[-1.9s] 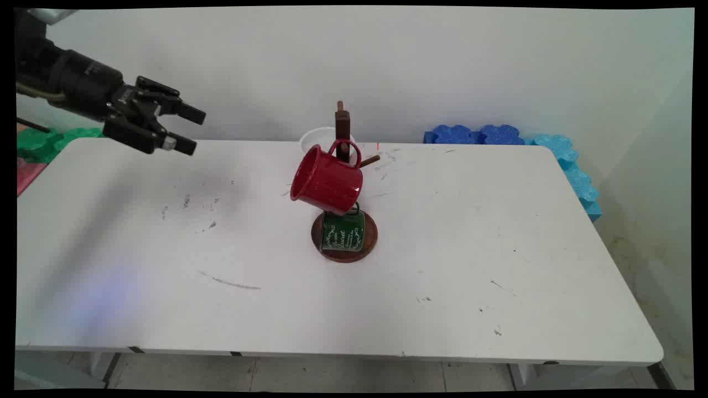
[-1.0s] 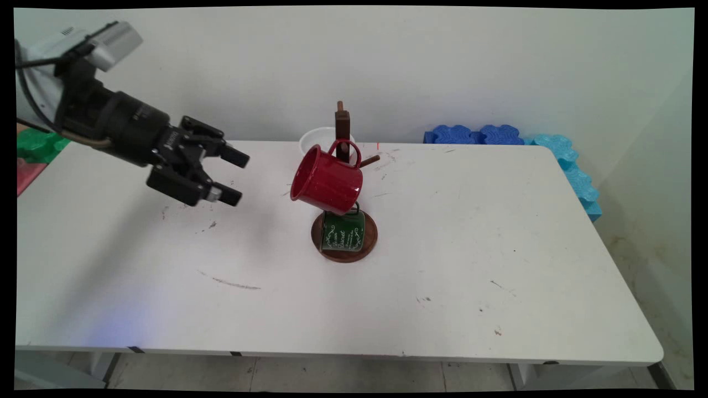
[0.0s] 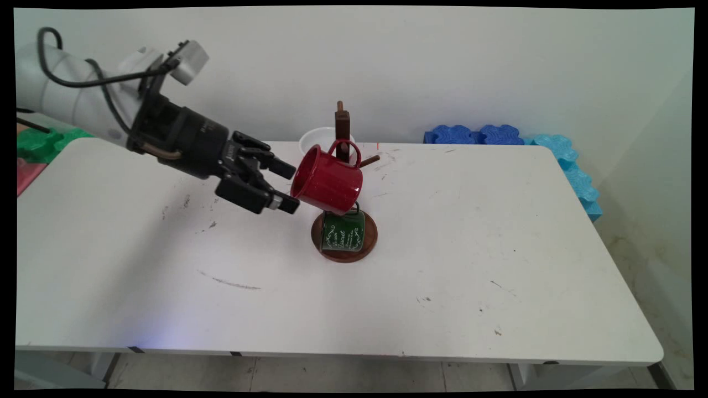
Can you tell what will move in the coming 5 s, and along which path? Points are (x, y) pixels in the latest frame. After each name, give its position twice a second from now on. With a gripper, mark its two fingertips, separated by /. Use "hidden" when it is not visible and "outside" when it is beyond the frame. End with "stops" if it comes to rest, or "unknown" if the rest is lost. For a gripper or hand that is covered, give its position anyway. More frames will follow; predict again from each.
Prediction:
black robot gripper: (297, 207)/(294, 174) (313, 210)/(306, 178) (322, 212)/(313, 180) (324, 213)/(315, 182) (324, 210)/(316, 184) (325, 200)/(322, 193) (326, 198)/(323, 191) (327, 194)/(324, 187) (327, 193)/(324, 187) (326, 196)/(323, 190) (324, 201)/(321, 195)

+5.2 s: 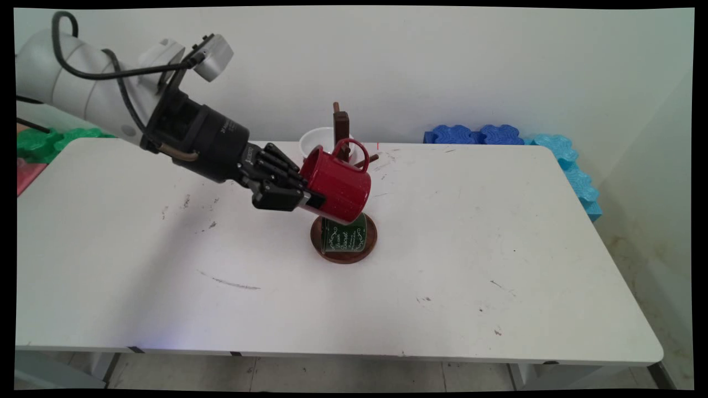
red mug: (335, 184) (324, 190) (302, 196) (269, 202) (253, 193) (238, 182) (225, 173) (232, 169) (239, 174) (245, 181) (248, 187)
black robot gripper: (323, 203)/(321, 197) (310, 210)/(308, 203) (285, 216)/(284, 210) (250, 222)/(252, 215) (235, 212)/(237, 206) (222, 201)/(224, 195) (211, 190)/(213, 185) (219, 186)/(221, 180) (227, 191)/(230, 185) (234, 198)/(236, 193) (237, 204)/(239, 198)

